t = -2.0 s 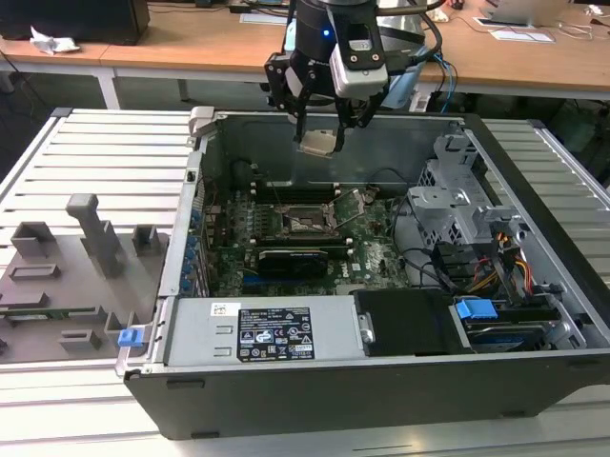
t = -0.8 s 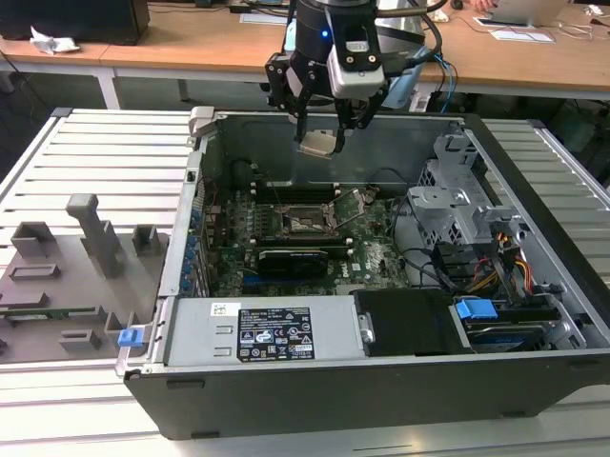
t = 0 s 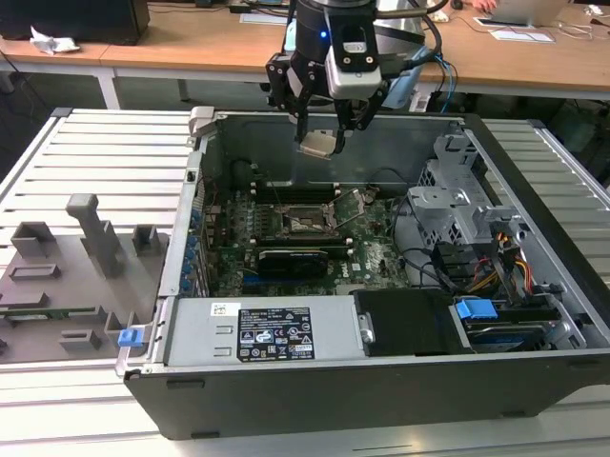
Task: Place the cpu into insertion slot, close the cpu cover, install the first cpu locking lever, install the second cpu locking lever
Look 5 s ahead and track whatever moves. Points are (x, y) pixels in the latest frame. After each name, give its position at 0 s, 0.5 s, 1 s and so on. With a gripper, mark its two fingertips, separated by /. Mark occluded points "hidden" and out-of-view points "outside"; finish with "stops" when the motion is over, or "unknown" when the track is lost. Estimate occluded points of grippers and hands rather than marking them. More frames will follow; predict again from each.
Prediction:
gripper: (336, 152)/(304, 144) (336, 153)/(304, 144) (336, 153)/(305, 144) (337, 155)/(306, 145) (337, 157)/(307, 145) (337, 159)/(309, 146) (337, 161)/(310, 147) (337, 162)/(311, 147) stops

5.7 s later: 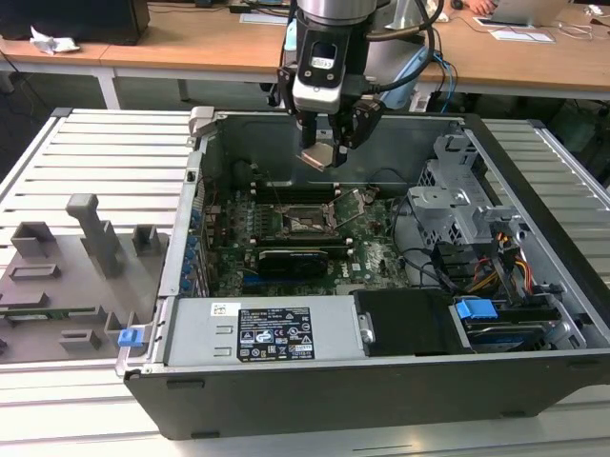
silver square CPU: (319, 155) (319, 156) (319, 157) (319, 158) (319, 159) (319, 160) (320, 161) (320, 163) (320, 167) (319, 172) (319, 177)
gripper: (336, 166)/(311, 151) (336, 167)/(311, 152) (336, 168)/(312, 152) (336, 169)/(313, 153) (335, 172)/(314, 154) (335, 174)/(315, 156) (334, 175)/(317, 157) (334, 177)/(317, 158) (333, 183)/(318, 163) (331, 189)/(320, 169) (330, 193)/(321, 173)

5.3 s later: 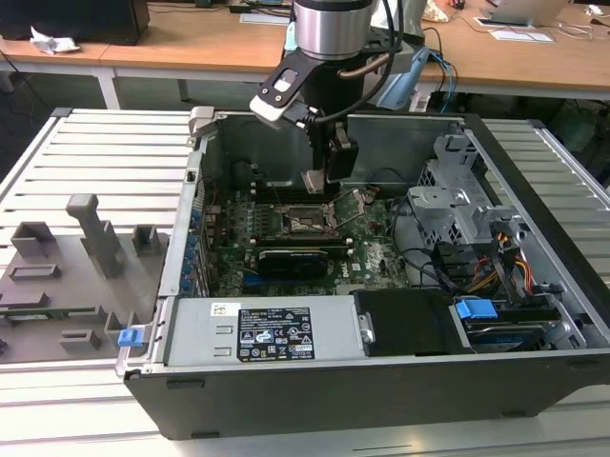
silver square CPU: (318, 180) (318, 184) (318, 187) (317, 189) (317, 192) (316, 194) (316, 196) (314, 198) stops
gripper: (330, 195)/(321, 175) (329, 198)/(322, 178) (329, 201)/(323, 181) (328, 204)/(322, 183) (327, 205)/(321, 185) (327, 207)/(321, 186) (327, 208)/(321, 188) (324, 212)/(318, 192) stops

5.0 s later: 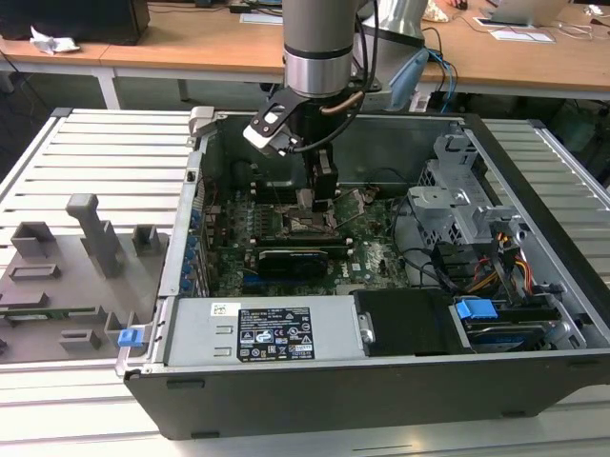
silver square CPU: (311, 199) (310, 201) (308, 203) (307, 206) (306, 208) (305, 211) (305, 213) (305, 213) stops
gripper: (320, 212)/(315, 193) (318, 213)/(314, 194) (316, 216)/(313, 197) (314, 219)/(311, 201) (313, 222)/(310, 203) (312, 225)/(309, 206) (311, 225)/(308, 206) (310, 227)/(308, 208) stops

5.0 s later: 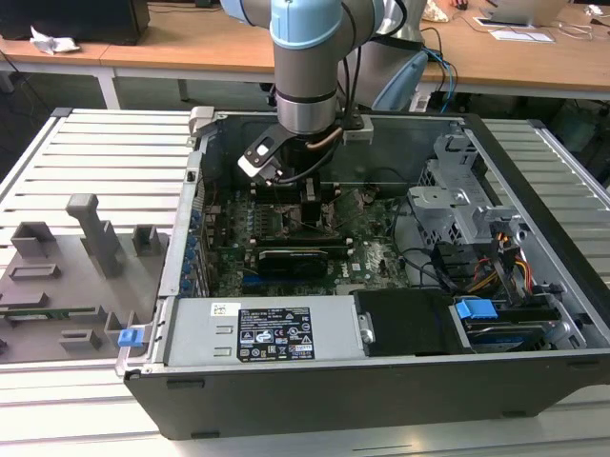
gripper: (310, 231)/(307, 212) (310, 231)/(307, 212) (310, 232)/(307, 211) (310, 231)/(307, 210) (310, 228)/(308, 211) (309, 221)/(308, 218) (308, 219)/(308, 219) stops

